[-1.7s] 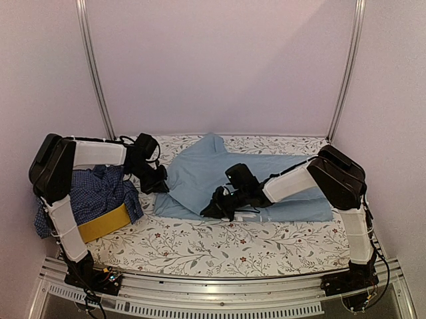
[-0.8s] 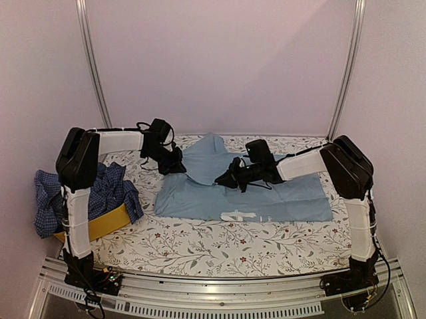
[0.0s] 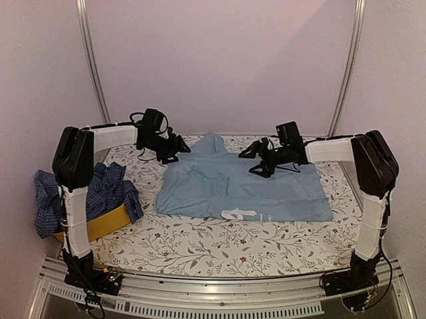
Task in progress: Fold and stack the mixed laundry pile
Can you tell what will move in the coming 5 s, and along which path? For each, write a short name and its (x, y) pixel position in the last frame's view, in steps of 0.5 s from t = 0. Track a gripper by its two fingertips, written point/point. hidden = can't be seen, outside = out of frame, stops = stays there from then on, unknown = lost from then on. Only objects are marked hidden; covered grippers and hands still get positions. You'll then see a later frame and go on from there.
light blue t-shirt: (240, 185) (240, 185) (239, 186) (239, 202) (239, 207) (238, 207) stops
robot's left gripper: (178, 160)/(190, 151) (191, 181)/(204, 176) (183, 203)/(197, 199) (179, 223)/(194, 220) (183, 187)/(200, 183) (188, 143)/(197, 140) (178, 161)/(185, 160) (176, 169)/(179, 170) (161, 176)/(168, 177) (180, 150)/(189, 150) (185, 154)/(193, 155)
robot's right gripper: (240, 156)/(250, 171) (280, 190)/(292, 202) (287, 205)/(299, 216) (294, 223)/(305, 237) (298, 188)/(312, 203) (306, 148)/(319, 158) (308, 162)/(321, 171) (310, 169)/(323, 176) (309, 173)/(320, 178) (305, 161)/(316, 165) (301, 165)/(310, 168)

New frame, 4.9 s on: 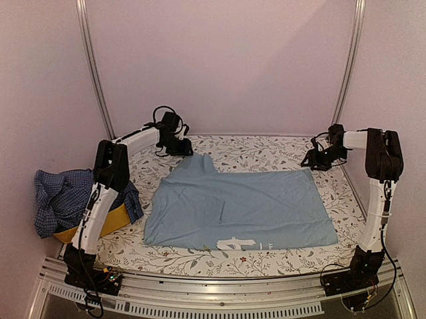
robot's left gripper: (185, 154)/(193, 154) (185, 155)/(193, 155) (176, 160)/(184, 160) (177, 165)/(183, 166) (184, 164)/(184, 164) (186, 161)/(186, 161) (186, 154)/(186, 154) (185, 156)/(185, 156) (181, 165)/(181, 165) (180, 174)/(180, 174) (175, 195)/(175, 195)
robot's right gripper: (301, 165)/(311, 169) (301, 167)/(309, 169) (304, 172)/(305, 172) (304, 172)/(304, 172) (304, 172)/(304, 172) (306, 172)/(306, 172) (308, 170)/(308, 170) (309, 165)/(309, 165) (312, 174)/(312, 174) (321, 176)/(321, 176) (323, 195)/(324, 195)

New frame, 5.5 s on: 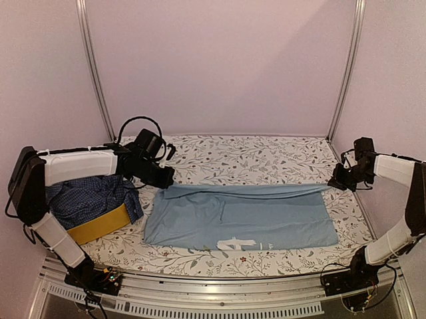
robot's left gripper: (172, 183)/(172, 183) (171, 202)/(178, 204) (163, 185)/(171, 185) (166, 191)/(174, 190) (179, 193)/(179, 193) (190, 227)/(190, 227) (193, 217)/(200, 229) (195, 170)/(206, 174) (210, 178)/(219, 183) (233, 196)/(239, 204) (229, 204)/(229, 204)
robot's right gripper: (330, 183)/(330, 183) (325, 189)/(334, 194) (312, 166)/(321, 172) (291, 173)/(300, 178) (290, 170)/(299, 175) (289, 170)/(297, 175) (301, 170)/(309, 176) (317, 181)/(325, 187) (320, 202)/(324, 205) (323, 205)/(325, 207) (323, 202)/(325, 203)

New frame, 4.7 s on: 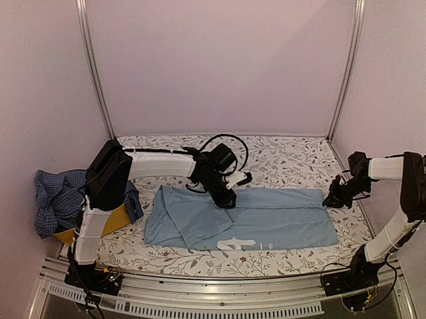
light blue t-shirt: (240, 219) (240, 219) (240, 219) (240, 219) (240, 216) (242, 209) (242, 205) (242, 206) (242, 206) (242, 206) (228, 209)
robot's left gripper: (230, 201)/(234, 207) (226, 203)/(226, 203) (212, 193)/(220, 201) (178, 190)/(189, 192) (174, 189)/(183, 189) (184, 154)/(195, 154) (188, 198)/(199, 200) (192, 177)/(199, 178) (191, 163)/(201, 164) (199, 184)/(207, 185) (214, 171)/(221, 173)
robot's right gripper: (323, 203)/(325, 205) (324, 203)/(325, 203) (326, 184)/(335, 191) (292, 183)/(301, 188) (293, 192)/(302, 198) (297, 178)/(305, 184) (292, 188)/(298, 191) (290, 210)/(294, 213) (266, 213)/(272, 215) (267, 217)/(270, 217) (237, 244)/(240, 243)

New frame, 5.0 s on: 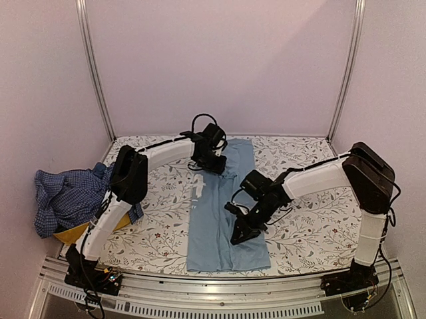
light blue t-shirt: (227, 209) (222, 209) (222, 209) (223, 206) (226, 201) (228, 199) stops
robot's left gripper: (215, 170)/(222, 172) (207, 163)/(218, 166) (198, 172)/(209, 174) (202, 183)/(213, 184) (206, 172)/(217, 173) (186, 135)/(208, 136) (183, 205)/(201, 201) (177, 252)/(184, 250) (187, 255)/(194, 253) (195, 255)/(195, 255) (203, 248)/(203, 248)
robot's right gripper: (232, 244)/(235, 244) (227, 208)/(236, 208) (235, 180)/(244, 180) (245, 177)/(254, 177) (246, 165)/(254, 166) (247, 128)/(267, 131) (269, 180)/(283, 188) (275, 244)/(285, 249) (265, 250)/(274, 253) (264, 255)/(265, 255) (261, 244)/(261, 244)

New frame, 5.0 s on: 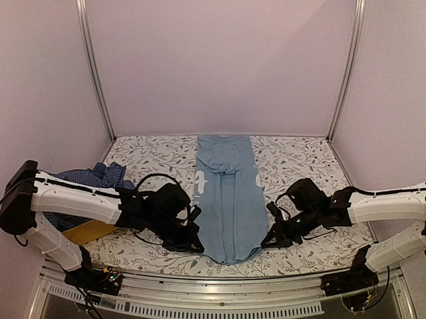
light blue t-shirt: (228, 199) (228, 185) (228, 177) stops
robot's left gripper: (202, 251)/(202, 251) (201, 202)/(201, 202) (202, 172)/(202, 172) (199, 167)/(199, 167) (197, 168)/(204, 165) (198, 173)/(209, 167) (214, 205)/(223, 198) (201, 183)/(208, 177) (209, 169)/(215, 163) (208, 159)/(213, 153) (199, 161)/(205, 155)
robot's right gripper: (262, 246)/(262, 246) (256, 204)/(256, 204) (253, 171)/(253, 171) (250, 167)/(250, 167) (250, 164)/(257, 168) (247, 160)/(257, 170) (231, 192)/(240, 202) (236, 171)/(243, 181) (232, 171)/(238, 180) (237, 159)/(242, 168) (240, 156)/(246, 166)

